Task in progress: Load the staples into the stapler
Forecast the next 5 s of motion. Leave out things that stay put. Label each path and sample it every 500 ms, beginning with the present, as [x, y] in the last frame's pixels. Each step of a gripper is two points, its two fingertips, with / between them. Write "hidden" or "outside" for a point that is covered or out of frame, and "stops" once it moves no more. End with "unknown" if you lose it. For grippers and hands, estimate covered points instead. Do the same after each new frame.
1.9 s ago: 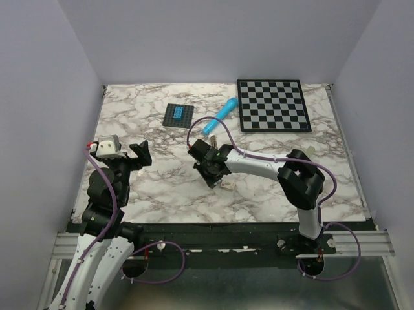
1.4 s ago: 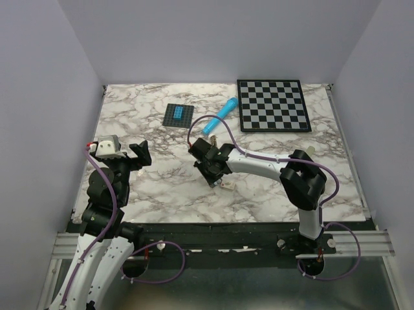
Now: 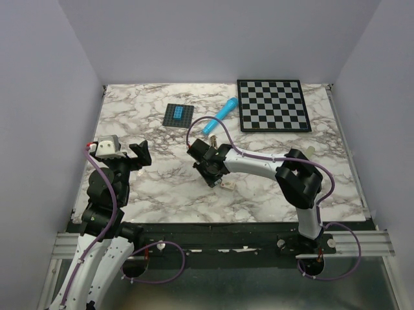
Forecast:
robot's right gripper: [209, 184]/[212, 181] [210, 183]/[211, 182] [212, 179]/[213, 178] [215, 181]/[218, 179] [213, 181]/[216, 179] [213, 182]/[216, 179] [213, 182]/[215, 180] [211, 183]/[214, 181] [213, 182]/[215, 180] [213, 182]/[214, 181] [212, 175]/[212, 174]

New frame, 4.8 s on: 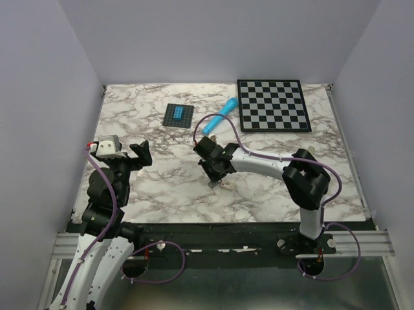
robot's right gripper: [213, 180]/[214, 180] [213, 169]/[213, 169] [218, 170]/[222, 167] [216, 179]/[222, 175] [214, 183]/[220, 179] [215, 185]/[221, 182] [220, 177]/[224, 175] [221, 176]/[225, 175] [220, 179]/[223, 177] stops

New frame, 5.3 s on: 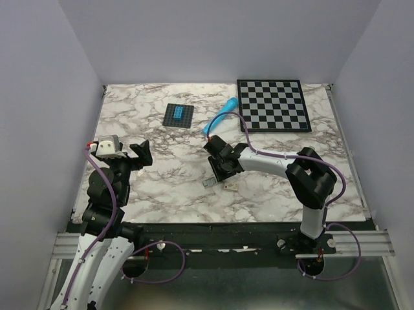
robot's left gripper: [122, 142]/[147, 140] [122, 142]/[147, 140] [123, 142]/[147, 140] [138, 142]/[160, 141] [172, 145]/[184, 141] [205, 151]/[210, 143] [216, 149]/[217, 139] [221, 149]/[221, 141] [222, 148]/[222, 143] stops
robot's right gripper: [218, 179]/[224, 177] [220, 179]/[224, 177] [222, 179]/[224, 177] [220, 172]/[222, 171] [215, 160]/[217, 159] [215, 152]/[217, 150] stops

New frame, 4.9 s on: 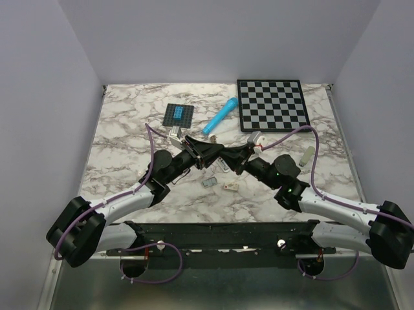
robot's left gripper: [223, 148]/[223, 144] [223, 147]/[223, 144] [222, 148]/[222, 145] [235, 146]/[240, 147] [250, 168]/[255, 172] [237, 152]/[247, 157] [180, 135]/[200, 133] [132, 135]/[158, 133] [121, 142]/[146, 138] stops
robot's right gripper: [217, 152]/[219, 149] [217, 152]/[219, 149] [218, 158]/[227, 146] [249, 156]/[266, 148] [255, 158]/[272, 151] [248, 161]/[265, 155] [231, 165]/[246, 160] [226, 173]/[235, 169] [227, 176]/[234, 173] [228, 175]/[232, 174] [231, 175]/[233, 175]

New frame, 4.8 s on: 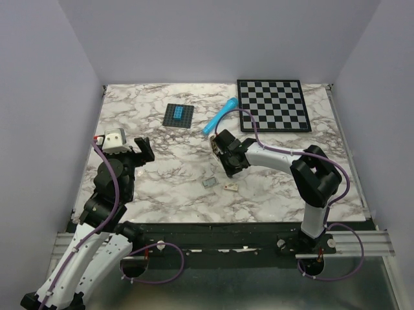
robot's right gripper: [229, 174]/[231, 174] [230, 169]/[232, 168] [221, 155]/[222, 154] [216, 151]/[217, 150] [218, 156]/[220, 155] stops

